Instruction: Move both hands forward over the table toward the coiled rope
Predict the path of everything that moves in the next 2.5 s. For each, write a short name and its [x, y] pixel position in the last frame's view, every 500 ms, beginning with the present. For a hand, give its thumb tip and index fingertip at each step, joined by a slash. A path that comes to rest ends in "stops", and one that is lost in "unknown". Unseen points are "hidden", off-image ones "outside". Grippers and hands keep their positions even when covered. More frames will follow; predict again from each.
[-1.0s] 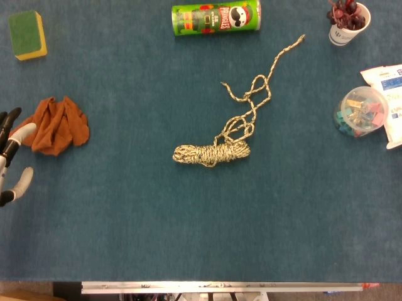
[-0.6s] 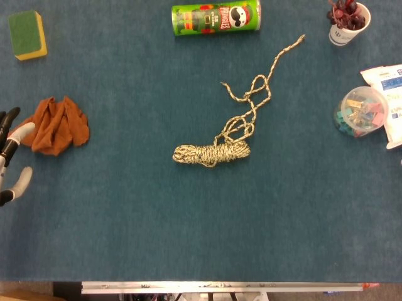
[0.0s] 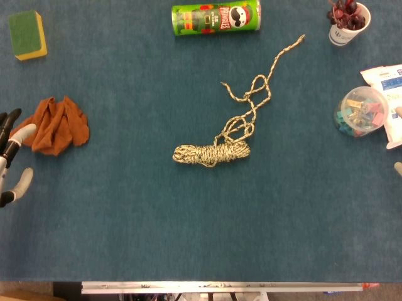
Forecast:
left robot hand: [29, 170]/[34, 127] [24, 169]/[46, 130] [37, 165]/[72, 134] [60, 164]/[102, 139] [77, 162]/[122, 142] [84, 167]/[129, 144]
right robot hand: [396, 165]/[398, 110] [386, 166]/[362, 123] [358, 175]/[317, 144] [325, 193]/[277, 171] [300, 221]/[248, 208] [293, 230]/[242, 221]

